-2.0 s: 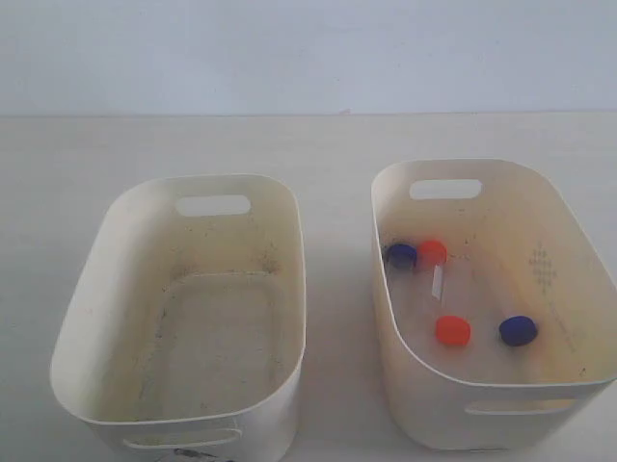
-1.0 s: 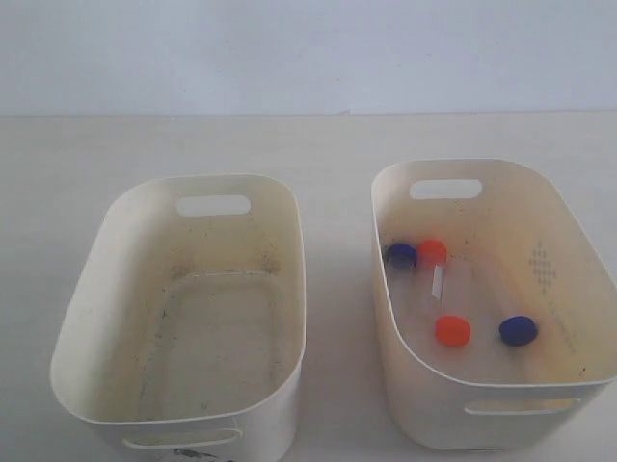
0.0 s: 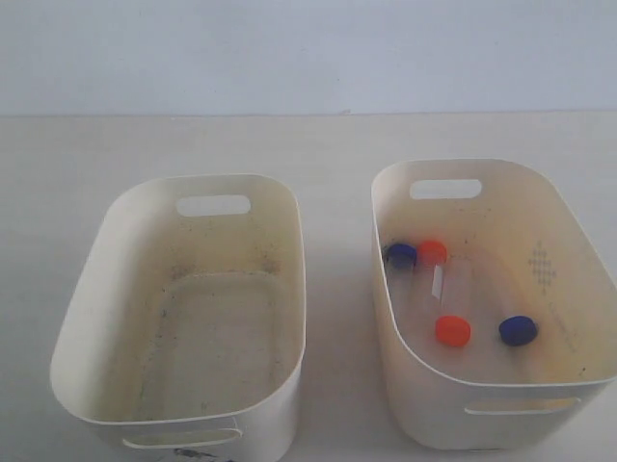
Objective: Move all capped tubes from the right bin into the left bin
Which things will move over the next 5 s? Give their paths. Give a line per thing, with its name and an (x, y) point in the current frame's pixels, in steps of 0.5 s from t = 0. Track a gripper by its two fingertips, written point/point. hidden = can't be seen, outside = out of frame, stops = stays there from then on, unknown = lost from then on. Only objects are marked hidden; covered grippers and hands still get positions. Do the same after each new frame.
red-capped clear tube: (455, 302) (455, 302) (455, 302) (455, 302) (455, 302) (455, 302) (455, 302) (466, 304) (465, 306) (490, 254) (501, 202)
red-capped clear tube: (431, 277) (431, 277) (431, 277) (431, 277) (431, 277) (431, 277) (431, 277) (431, 277) (431, 277) (448, 278) (461, 280)
blue-capped clear tube: (505, 304) (505, 304) (505, 304) (505, 304) (505, 304) (505, 304) (505, 304) (507, 305) (508, 305) (514, 308) (518, 309)
robot's right gripper: outside (474, 143)/(516, 141) (468, 181)/(477, 182) (453, 235)/(497, 240) (443, 247)/(486, 250) (451, 286)/(493, 287) (459, 320)/(501, 321) (440, 321)/(502, 327) (452, 331)/(492, 334) (475, 292)/(517, 290) (478, 221)/(524, 221)

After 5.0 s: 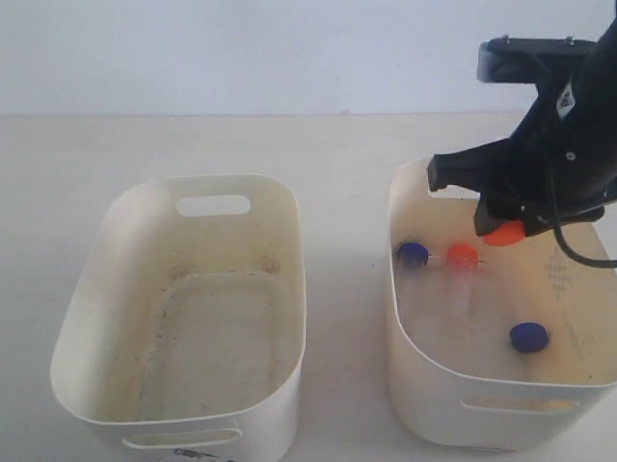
red-capped clear tube: (501, 202) (244, 140) (229, 311) (202, 317) (167, 325) (162, 326) stops
red-capped clear tube: (461, 280) (452, 279) (442, 276) (447, 278) (445, 277) (447, 278) (444, 278) (440, 278) (442, 260) (454, 215) (470, 151)
robot's right gripper: (478, 221)/(524, 221) (207, 156)/(259, 167) (166, 231)/(244, 233) (381, 147)/(383, 147) (451, 243)/(453, 243) (462, 269)/(486, 271) (436, 290)/(484, 295) (429, 291)/(485, 298) (422, 310)/(489, 318) (440, 309)/(472, 312) (455, 201)/(491, 205)

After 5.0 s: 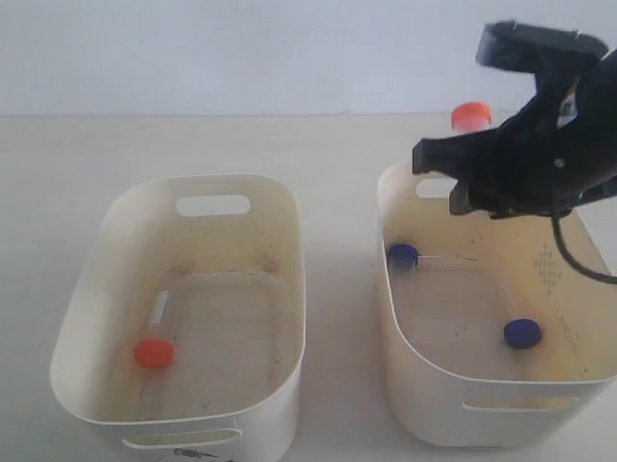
red-capped clear tube: (470, 151) (291, 94) (203, 237) (214, 332) (232, 330) (238, 330) (232, 331) (219, 332) (208, 335) (202, 337) (202, 337)
robot's right gripper: (455, 201)/(491, 205) (260, 162)/(301, 170) (177, 300)/(224, 295) (248, 222)/(262, 222) (400, 216)/(400, 216) (427, 244)/(427, 244) (423, 256)/(423, 256) (402, 241)/(445, 254) (416, 253)/(461, 267) (396, 253)/(440, 267) (393, 264)/(442, 279)

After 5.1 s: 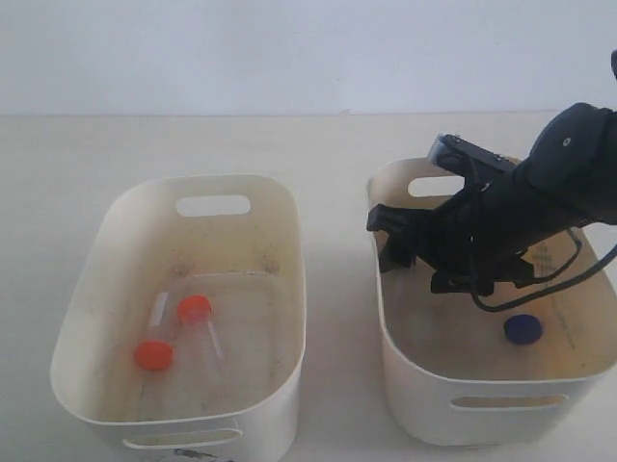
blue-capped clear tube: (510, 301) (503, 297) (502, 297) (503, 298) (503, 298) (503, 298) (503, 298) (500, 298) (491, 297) (493, 298) (493, 304)
cream plastic bin: (490, 298) (485, 292) (485, 291) (490, 292) (490, 292) (490, 292) (489, 292) (483, 291) (469, 291) (458, 290) (468, 295)
robot's right gripper: (388, 267)/(443, 286) (387, 267)/(440, 287) (405, 276)/(416, 280) (412, 255)/(419, 258) (425, 248)/(432, 251) (408, 256)/(450, 270) (399, 274)/(440, 290) (386, 285)/(428, 299) (382, 294)/(424, 310) (386, 297)/(410, 306) (391, 279)/(416, 287)

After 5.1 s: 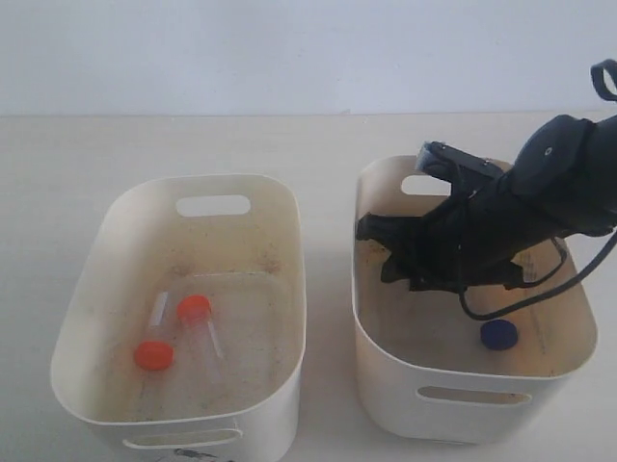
blue-capped clear tube: (397, 268) (397, 234) (397, 178) (329, 187) (245, 278) (253, 327) (266, 329) (278, 329) stops
robot's right gripper: (390, 273)/(415, 280) (388, 237)/(414, 244) (397, 181)/(425, 186) (296, 171)/(329, 182) (224, 270)/(261, 272) (202, 254)/(273, 255) (323, 152)/(376, 149) (423, 200)/(459, 195) (477, 229)/(514, 224) (480, 281)/(514, 275) (477, 292)/(509, 284)

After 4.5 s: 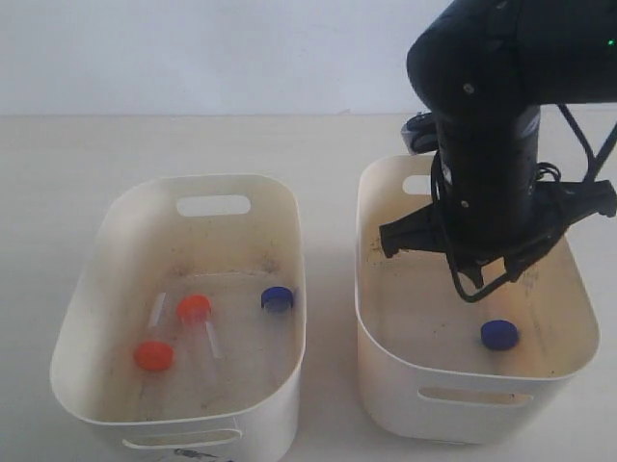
blue-capped clear tube: (493, 305) (493, 305) (493, 305) (493, 305) (493, 305) (493, 305) (493, 305) (492, 305) (489, 306) (482, 306) (463, 306)
robot's right gripper: (479, 280)/(514, 274) (477, 291)/(509, 283) (468, 291)/(498, 283) (470, 276)/(500, 269) (451, 293)/(519, 276) (457, 292)/(506, 280) (469, 311)/(516, 296) (471, 329)/(516, 313) (478, 329)/(507, 318) (477, 320)/(506, 308) (468, 244)/(500, 236)

